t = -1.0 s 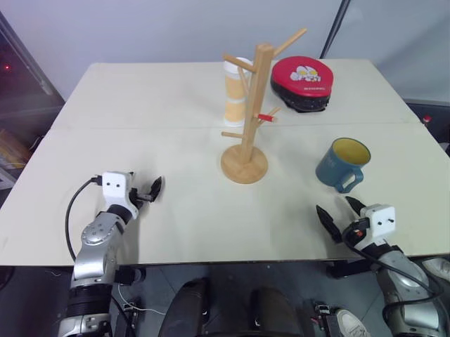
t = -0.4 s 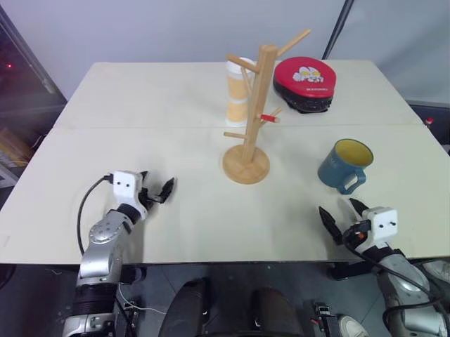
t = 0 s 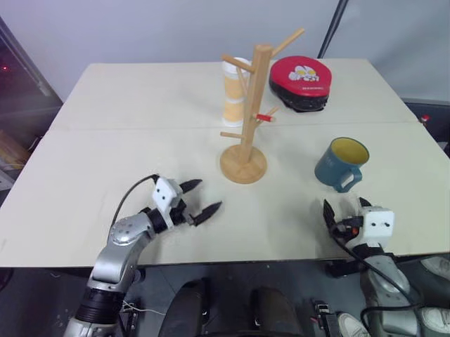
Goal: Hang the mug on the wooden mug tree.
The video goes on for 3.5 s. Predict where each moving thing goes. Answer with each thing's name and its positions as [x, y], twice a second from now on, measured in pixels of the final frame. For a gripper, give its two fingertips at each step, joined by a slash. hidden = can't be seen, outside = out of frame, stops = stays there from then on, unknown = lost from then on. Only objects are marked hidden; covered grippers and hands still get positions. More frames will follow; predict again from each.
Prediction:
blue mug with yellow interior: [343, 164] [343, 164] [346, 164] [347, 163] [297, 159] [261, 145] [254, 141] [250, 141]
left gripper: [202, 180]/[222, 201] [210, 185]/[228, 209] [214, 178]/[233, 205] [215, 177]/[234, 204] [206, 171]/[225, 197] [198, 160]/[218, 186] [202, 147]/[221, 176] [205, 143]/[224, 174]
right gripper: [325, 199]/[359, 197] [342, 183]/[382, 187] [351, 183]/[390, 189] [359, 180]/[368, 180] [315, 153]/[322, 150] [283, 124]/[287, 117] [274, 119]/[277, 113] [268, 120]/[272, 113]

